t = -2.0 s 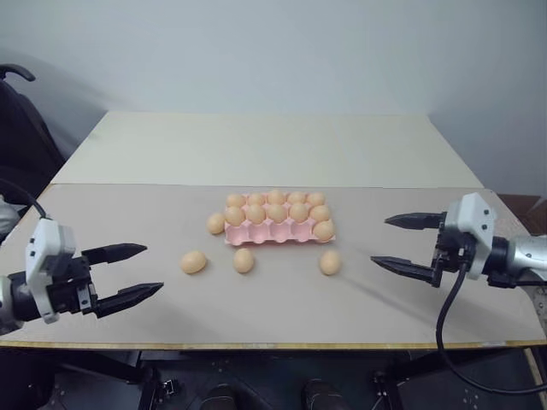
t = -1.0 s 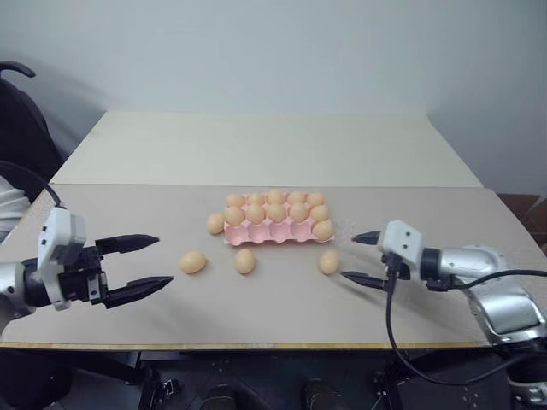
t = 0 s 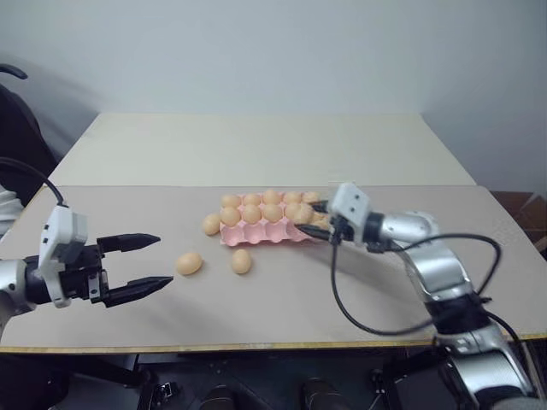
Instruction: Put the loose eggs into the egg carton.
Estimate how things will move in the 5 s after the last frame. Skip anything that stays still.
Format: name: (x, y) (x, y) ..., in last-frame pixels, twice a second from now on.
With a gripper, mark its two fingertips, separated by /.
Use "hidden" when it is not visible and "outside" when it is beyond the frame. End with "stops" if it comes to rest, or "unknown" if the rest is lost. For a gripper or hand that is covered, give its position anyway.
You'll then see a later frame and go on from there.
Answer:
brown egg: (303, 214) (298, 225) (298, 229) (296, 230) (297, 230) (301, 230) stops
left gripper: (161, 239)/(174, 278) (159, 242)/(174, 280) (154, 238)/(169, 275) (143, 238)/(159, 272) (152, 236)/(167, 269) (222, 235)/(236, 268) (247, 240)/(260, 266) (249, 239)/(257, 251) (228, 218)/(241, 240) (178, 229)/(193, 260) (196, 242)/(209, 269)
right gripper: (308, 204)/(294, 225) (306, 205)/(291, 232) (328, 208)/(313, 241) (370, 221)/(358, 258) (392, 229)/(381, 269) (384, 228)/(373, 267) stops

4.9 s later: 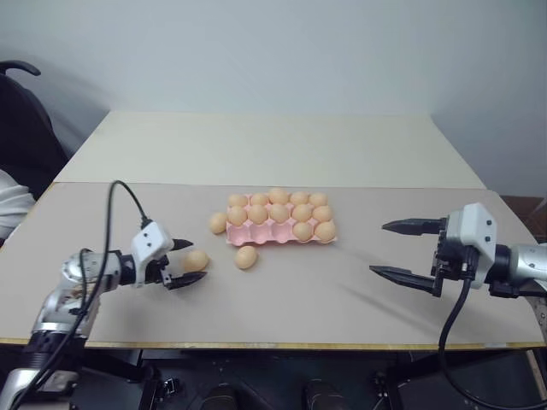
brown egg: (194, 261) (201, 245) (255, 226) (279, 227) (279, 231) stops
brown egg: (246, 257) (248, 258) (246, 258) (245, 258) (245, 258) (248, 258) (245, 257) (248, 259) (251, 257) (252, 257) (253, 233)
left gripper: (194, 243)/(208, 273) (203, 234)/(215, 253) (257, 215)/(268, 235) (274, 193)/(286, 222) (171, 223)/(188, 256) (176, 232)/(195, 264) (231, 235)/(254, 260) (242, 247)/(269, 266) (240, 251)/(270, 269) (242, 254)/(263, 264) (244, 231)/(263, 238)

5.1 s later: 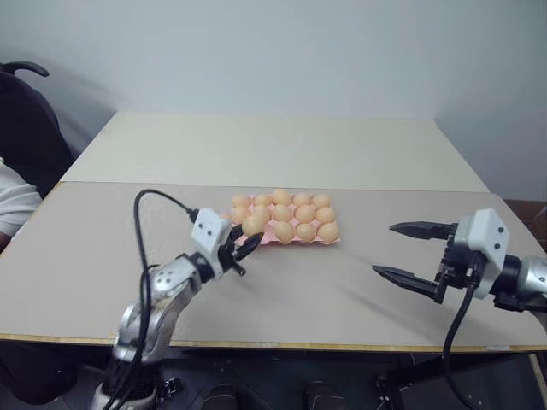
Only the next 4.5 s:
brown egg: (253, 226) (262, 228) (258, 233) stops
brown egg: (222, 223) hidden (215, 225) (220, 223) (220, 222) (220, 221) (217, 219) (230, 217) (239, 219) (240, 235)
left gripper: (244, 225)/(263, 232) (254, 214)/(275, 228) (164, 195)/(193, 217) (122, 235)/(147, 261) (151, 228)/(175, 250) (182, 218)/(205, 236) (209, 214)/(227, 225) (222, 212)/(237, 223) (226, 212)/(240, 228) (196, 208)/(216, 232)

